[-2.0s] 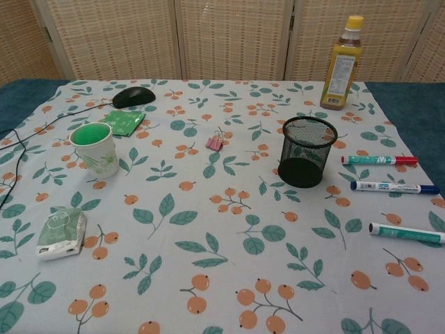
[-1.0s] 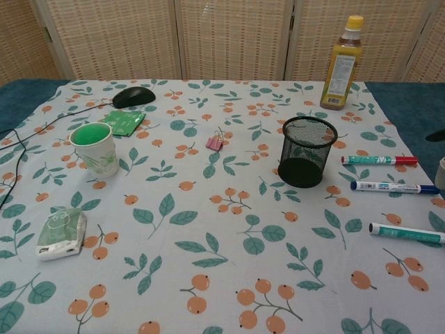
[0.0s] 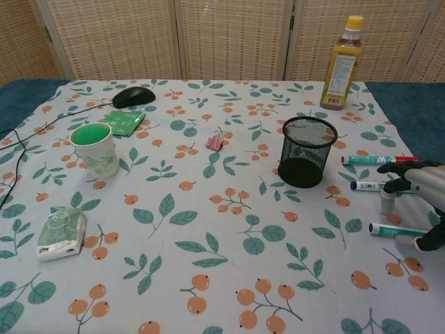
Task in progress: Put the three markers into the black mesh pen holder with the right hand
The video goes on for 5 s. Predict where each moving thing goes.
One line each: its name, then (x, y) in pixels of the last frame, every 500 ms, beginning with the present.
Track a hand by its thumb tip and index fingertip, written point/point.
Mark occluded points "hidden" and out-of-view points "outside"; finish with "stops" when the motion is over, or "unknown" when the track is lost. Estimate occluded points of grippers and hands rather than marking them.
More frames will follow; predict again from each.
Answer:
green marker with black cap: (414, 235) (413, 235) (419, 215) (389, 129) (314, 94) (302, 120) (300, 138) stops
right robot hand: (397, 239)/(386, 213) (387, 240)/(383, 221) (394, 219)/(394, 200) (366, 123)/(372, 99) (296, 83)/(305, 63) (295, 108)/(296, 71) (341, 138)/(329, 79) (421, 177)/(393, 137) (405, 194)/(384, 167) (387, 197)/(370, 180) (381, 201)/(368, 188)

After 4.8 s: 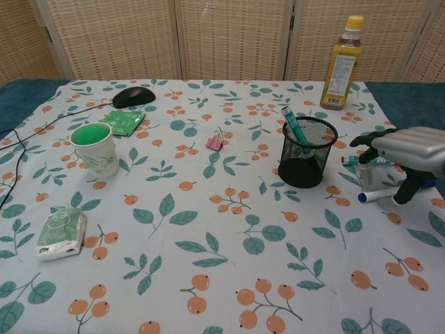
white marker with blue cap: (396, 191) (398, 191) (395, 155) (384, 106) (338, 113) (301, 142) stops
right robot hand: (381, 200)/(367, 186) (380, 203)/(369, 189) (378, 163)/(386, 149) (364, 111)/(391, 94) (321, 115)/(340, 98) (300, 133)/(304, 106) (368, 117)/(345, 45) (409, 150)/(380, 111) (391, 164)/(368, 142) (373, 168)/(356, 153) (367, 170)/(361, 156)

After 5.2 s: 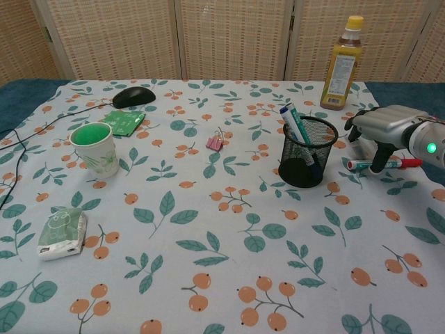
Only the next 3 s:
green marker with red cap: (385, 164) (391, 134) (369, 82) (325, 102) (305, 111) (302, 128) (302, 141)
right robot hand: (364, 171)/(364, 157) (369, 143)/(371, 128) (350, 80)/(360, 61) (298, 98)/(309, 83) (279, 106)/(291, 92) (305, 119)/(310, 78) (340, 125)/(337, 46)

